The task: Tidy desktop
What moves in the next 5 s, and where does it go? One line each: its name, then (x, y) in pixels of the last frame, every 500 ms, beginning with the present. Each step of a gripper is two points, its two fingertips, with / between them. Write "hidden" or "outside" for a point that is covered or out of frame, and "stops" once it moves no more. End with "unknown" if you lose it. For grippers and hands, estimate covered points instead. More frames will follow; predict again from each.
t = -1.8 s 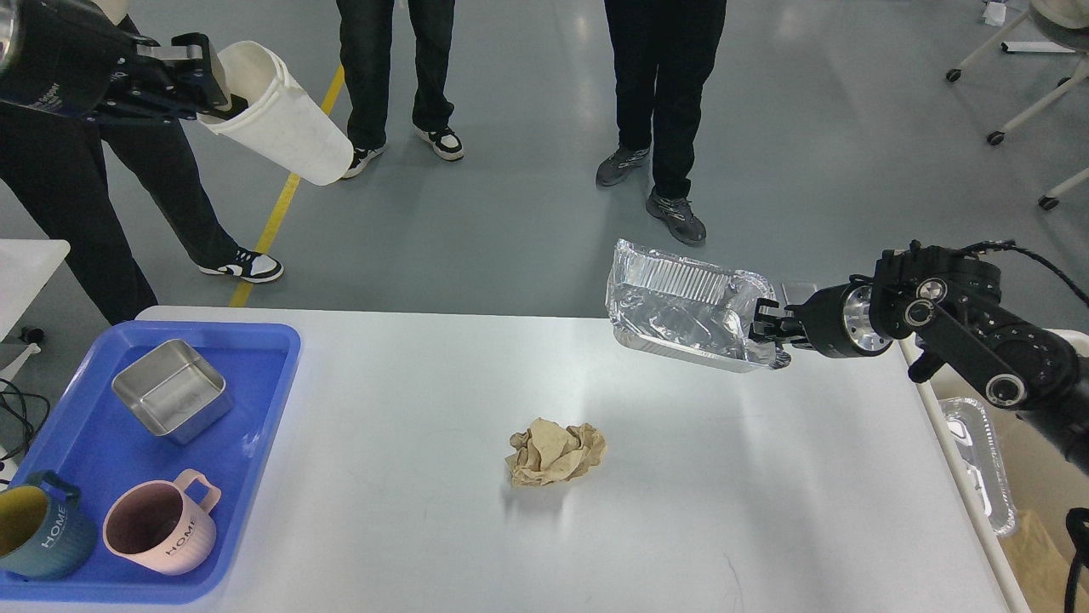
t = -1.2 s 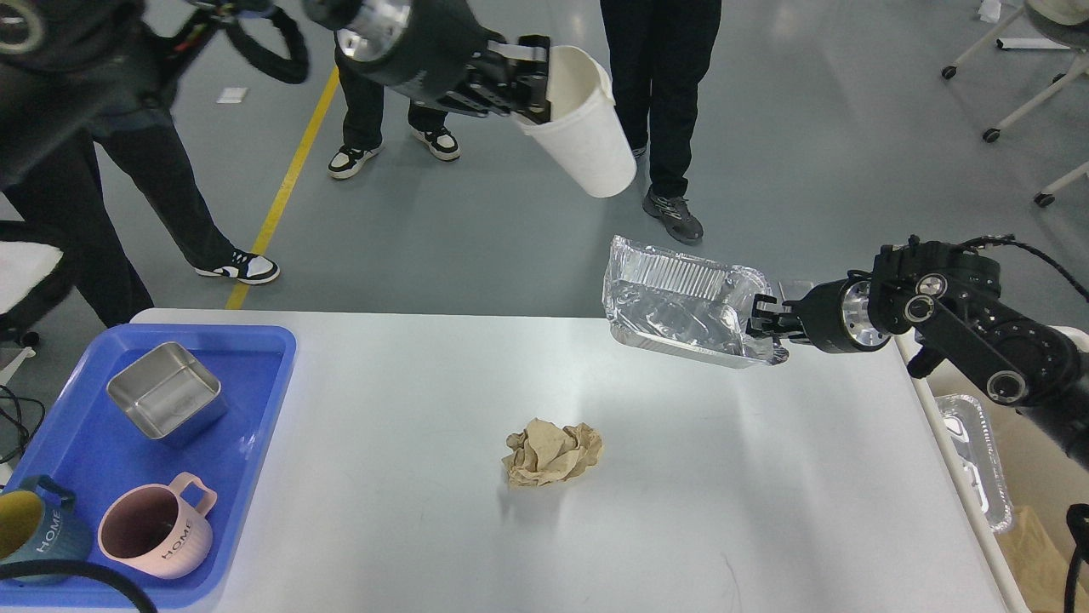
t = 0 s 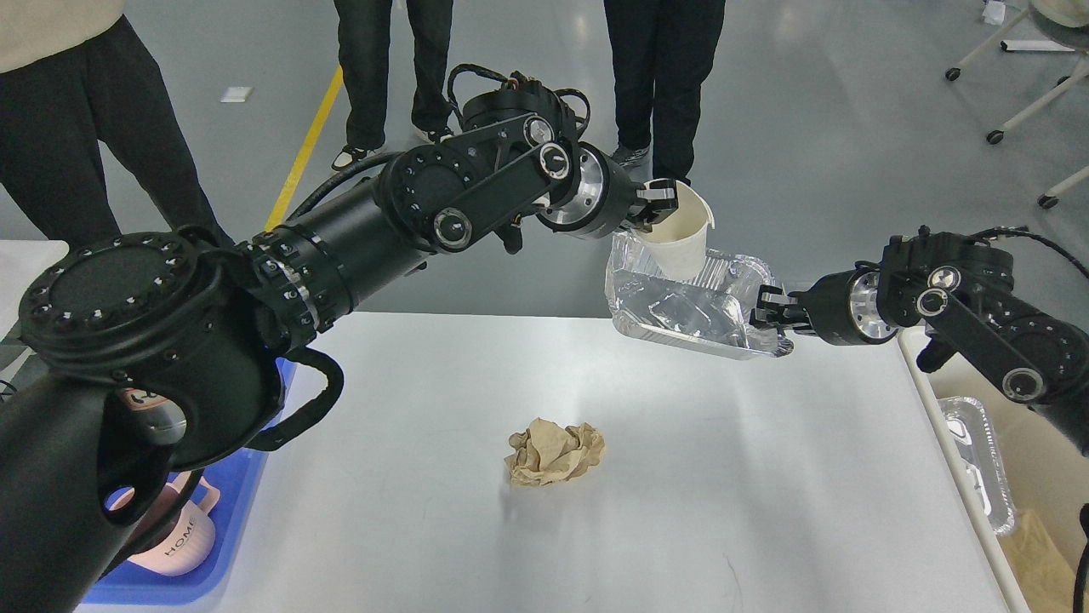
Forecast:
white paper cup: (676, 235) (738, 262) (745, 266) (741, 272) (736, 278) (725, 288) (723, 288) (724, 284) stops
aluminium foil tray: (691, 296) (686, 296) (689, 293) (686, 296) (682, 300) (670, 310) (669, 309) (671, 306) stops
robot's left gripper: (645, 219)/(635, 221) (690, 204)/(617, 224) (611, 92)/(534, 119) (228, 204)/(164, 240) (227, 228)/(181, 278) (61, 205)/(3, 257) (117, 227)/(64, 275) (522, 393)/(466, 406) (559, 421)/(503, 432) (558, 448)/(513, 453) (535, 460)/(535, 460)
robot's right gripper: (750, 314)/(750, 314) (744, 311)/(744, 311) (747, 308)/(747, 308) (743, 312)/(743, 312) (742, 316)/(742, 316) (729, 327)/(729, 327) stops

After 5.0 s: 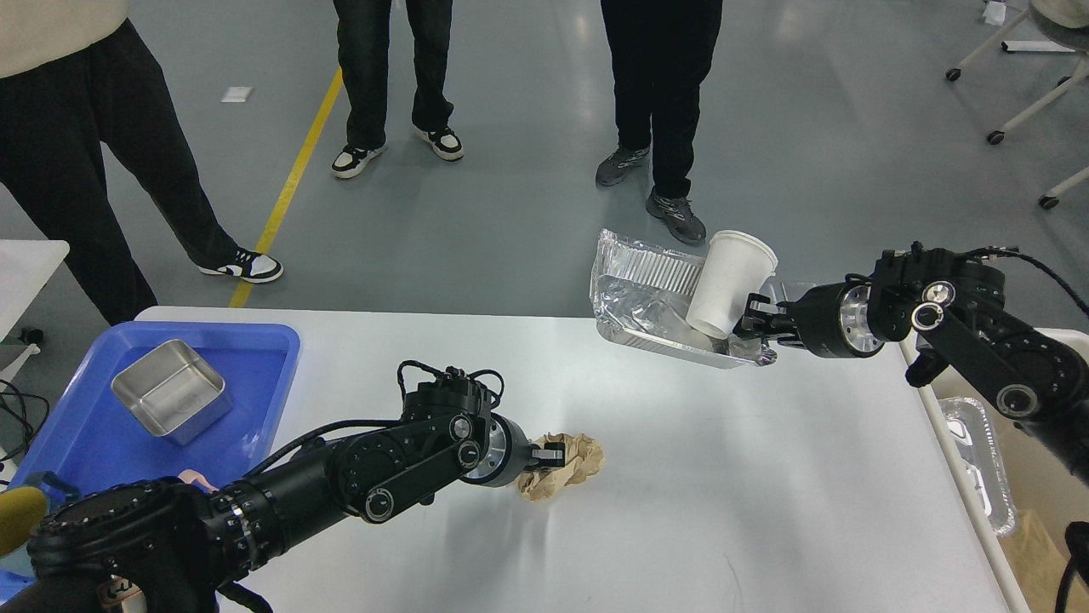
white paper cup: (732, 283) (732, 283) (730, 284) (729, 283) (729, 283) (726, 284) (725, 284) (733, 284) (885, 280) (1049, 336) (1058, 341)
aluminium foil tray: (677, 301) (677, 301) (677, 303) (676, 302) (675, 302) (674, 303) (672, 303) (680, 303) (825, 298) (986, 339) (996, 337)
crumpled brown paper: (560, 465) (523, 424) (229, 50) (492, 108) (678, 200) (665, 234) (648, 282) (673, 308) (817, 297) (969, 332) (985, 330)
robot's left gripper: (535, 460)/(535, 460) (482, 398)/(482, 398) (207, 51)/(207, 51) (468, 95)/(468, 95) (651, 202)/(651, 202) (647, 224)/(637, 225) (677, 214)/(609, 227) (686, 207)/(613, 223) (499, 81)/(441, 125) (251, 133)/(260, 205) (370, 227)/(414, 283)
robot's right gripper: (732, 322)/(732, 322) (732, 323)/(732, 323) (732, 325)/(732, 325) (732, 323)/(732, 323) (731, 323)/(731, 323) (727, 324)/(727, 324) (727, 323)/(727, 323) (729, 323)/(729, 323) (879, 318)/(879, 318) (1043, 380)/(1043, 380) (1049, 383)/(1049, 383)

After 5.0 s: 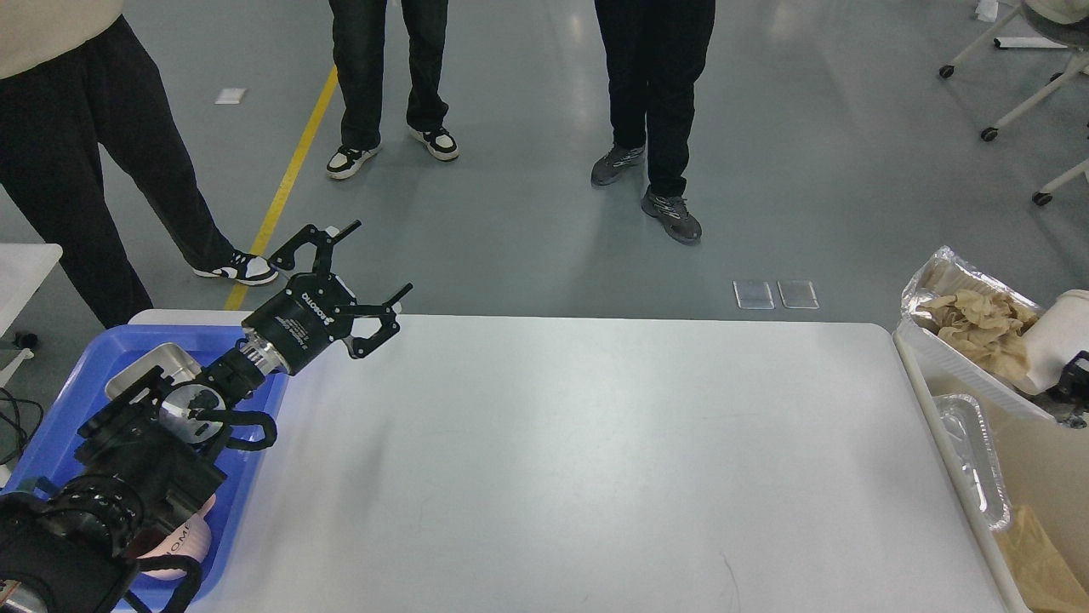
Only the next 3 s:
white paper cup: (1058, 341) hidden hidden (1085, 478) (1029, 521) (1035, 531) hidden
aluminium foil tray: (994, 335) (1035, 356) (1056, 386) (1031, 448) (1011, 519) (1016, 528) hidden
crumpled brown paper: (982, 329) (1036, 355) (1065, 390) (1037, 444) (994, 506) (999, 513) hidden
robot's left gripper: (365, 225)/(410, 282) (375, 239)/(418, 294) (371, 241)/(413, 297) (365, 245)/(408, 299) (363, 257)/(406, 311) (361, 258)/(403, 311) (371, 227)/(414, 279)
robot's right gripper: (1049, 384)/(1049, 384) outside outside outside outside (978, 140)/(918, 198) (933, 249)/(873, 294)

